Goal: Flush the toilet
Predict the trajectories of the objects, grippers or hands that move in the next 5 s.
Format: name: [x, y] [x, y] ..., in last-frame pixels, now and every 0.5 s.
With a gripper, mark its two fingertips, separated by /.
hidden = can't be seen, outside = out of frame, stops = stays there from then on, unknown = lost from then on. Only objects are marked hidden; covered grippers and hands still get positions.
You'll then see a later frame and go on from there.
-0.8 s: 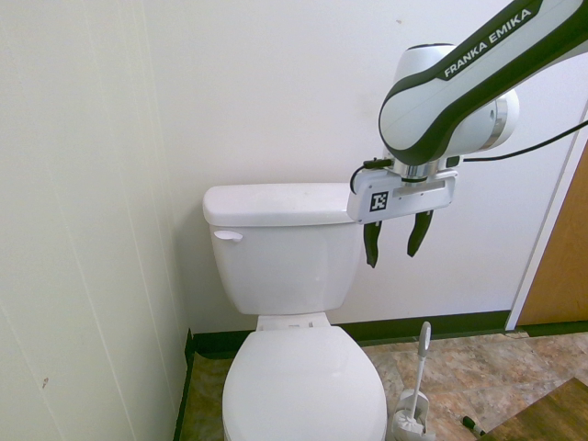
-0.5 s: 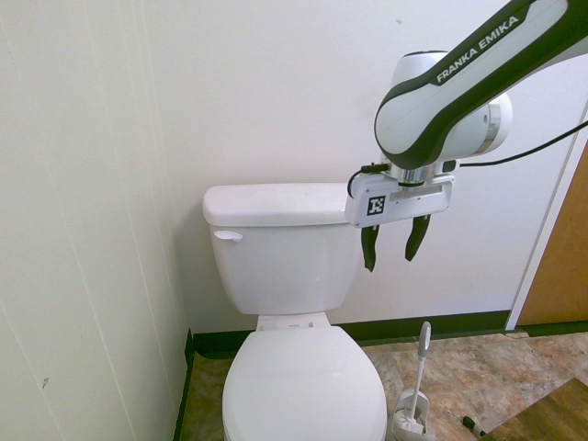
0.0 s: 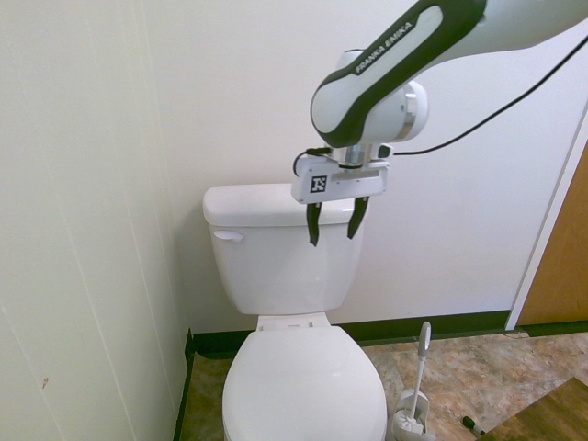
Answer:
robot gripper: [314, 245]/[350, 238] [255, 233]/[290, 226] [232, 234]/[267, 227] [219, 239]/[254, 231] [214, 237]/[243, 230] [214, 234]/[234, 230] [218, 233]/[227, 231] [221, 234]/[222, 234] [221, 242]/[223, 242] [221, 243]/[223, 243] [229, 237]/[230, 236]

